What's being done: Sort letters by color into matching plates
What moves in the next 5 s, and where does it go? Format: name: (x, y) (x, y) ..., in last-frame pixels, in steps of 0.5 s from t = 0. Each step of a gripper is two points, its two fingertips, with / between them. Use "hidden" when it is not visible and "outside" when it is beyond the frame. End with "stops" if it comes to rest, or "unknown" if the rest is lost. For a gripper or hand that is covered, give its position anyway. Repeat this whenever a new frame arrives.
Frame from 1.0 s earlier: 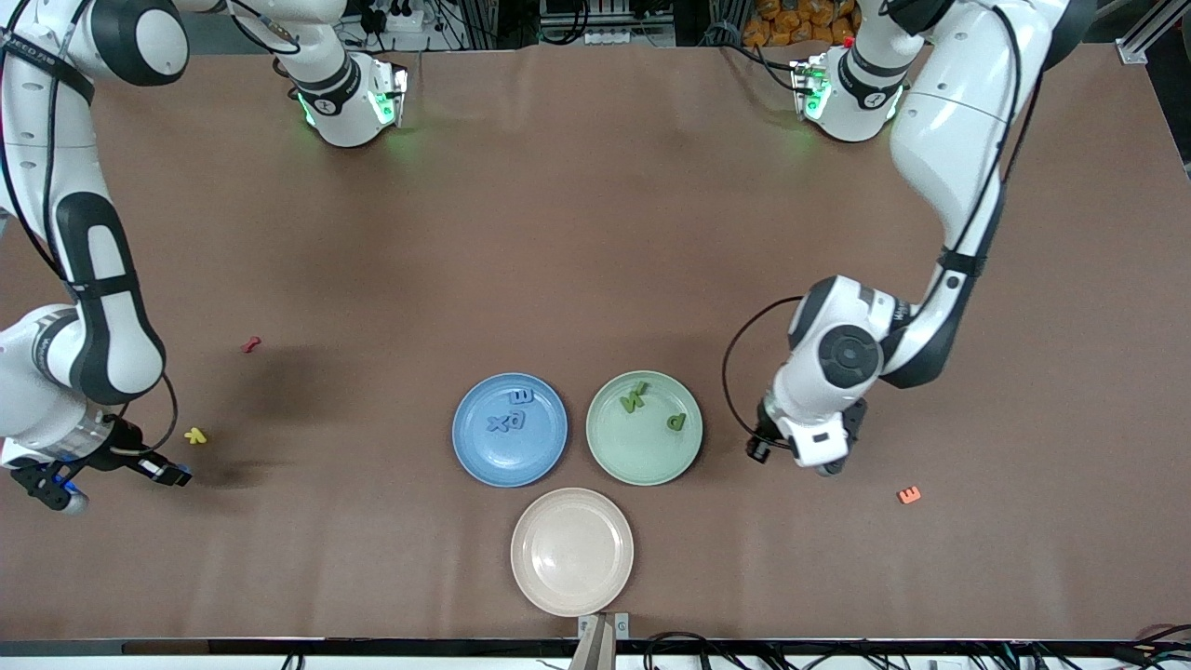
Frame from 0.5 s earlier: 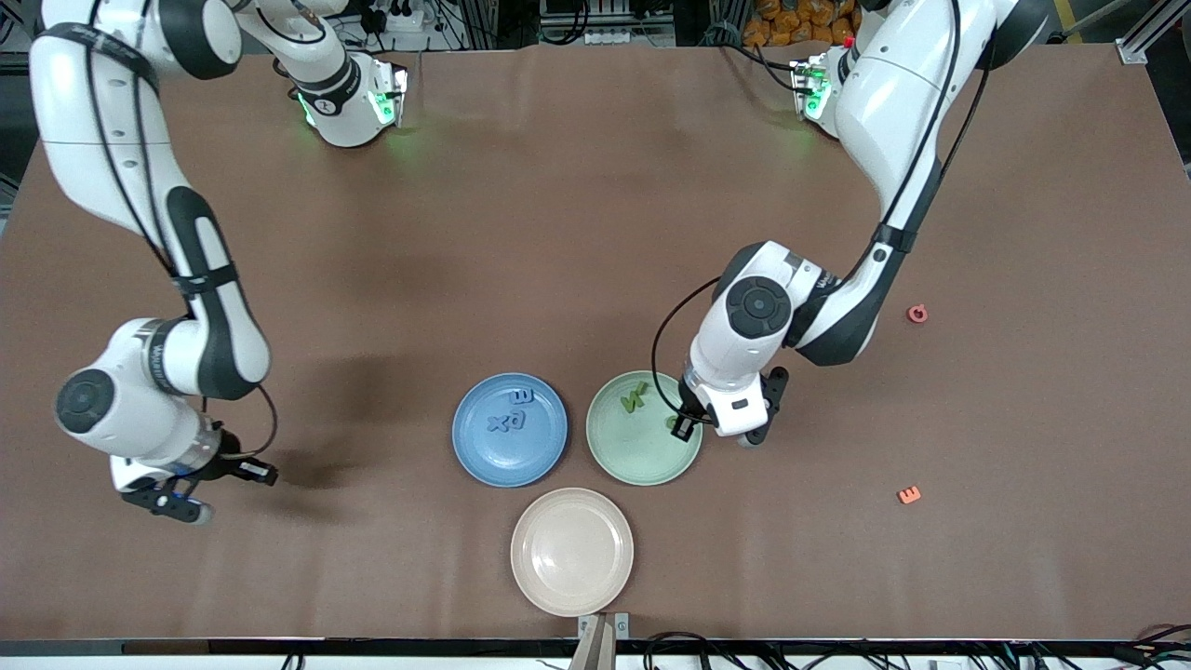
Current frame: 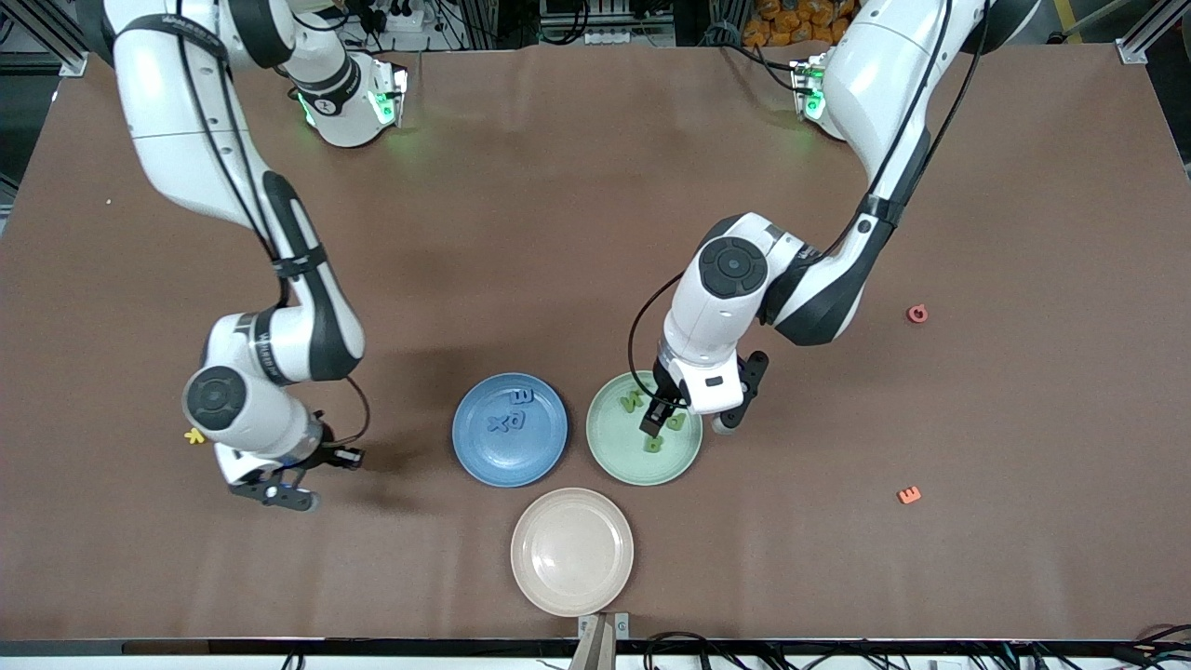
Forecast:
robot's left gripper: (652, 429)/(670, 397) (727, 468)/(744, 419) (815, 473)/(845, 431) (837, 439)/(886, 416) (835, 409)/(888, 393) (842, 384)/(895, 368) (850, 365)/(900, 349) (849, 339)/(900, 323) (865, 326)/(915, 312) (860, 313)/(910, 299) (852, 299)/(903, 287)
robot's right gripper: (332, 460)/(350, 465) (416, 439)/(434, 444) (476, 424)/(494, 428) (460, 424)/(509, 427) (393, 449)/(446, 447) (290, 474)/(346, 470) (169, 455)/(235, 449) (77, 374)/(154, 372) (48, 271)/(130, 270) (73, 288)/(151, 290) (74, 281)/(152, 283)

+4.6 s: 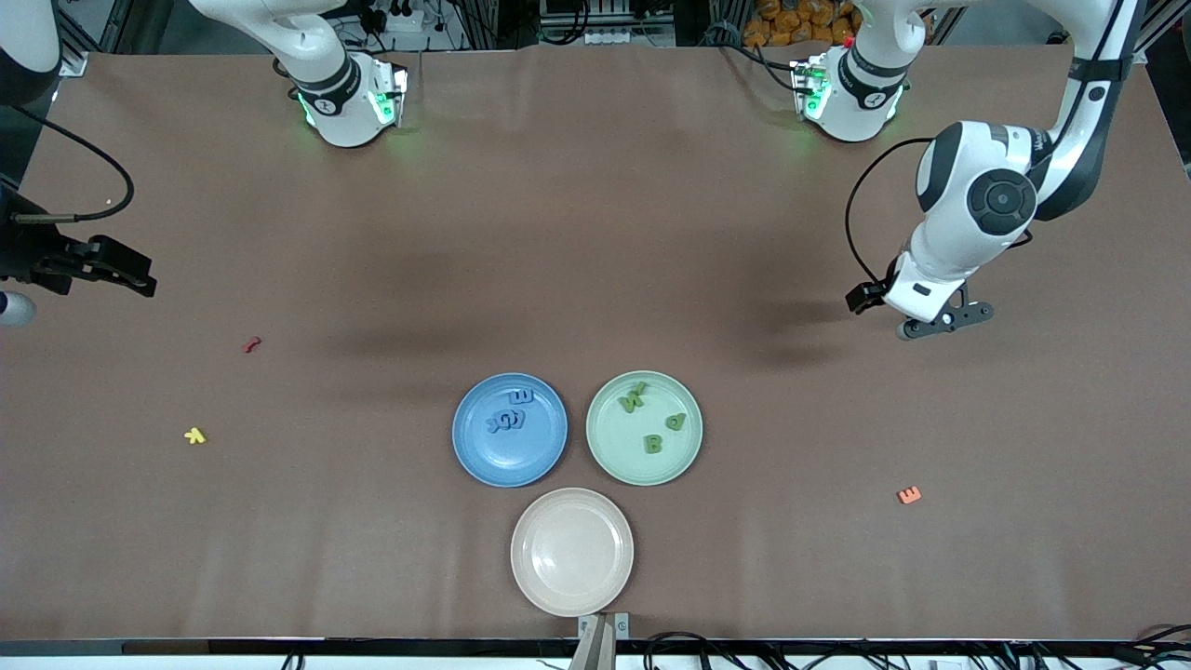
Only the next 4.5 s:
robot's left gripper: (858, 310)/(909, 297) (852, 299)/(903, 286) (853, 291)/(904, 278) (856, 292)/(908, 282) (868, 282)/(924, 274) (876, 264)/(936, 258) (909, 260)/(976, 254) (963, 259)/(1040, 254) (969, 263)/(1048, 262) (970, 259)/(1050, 259)

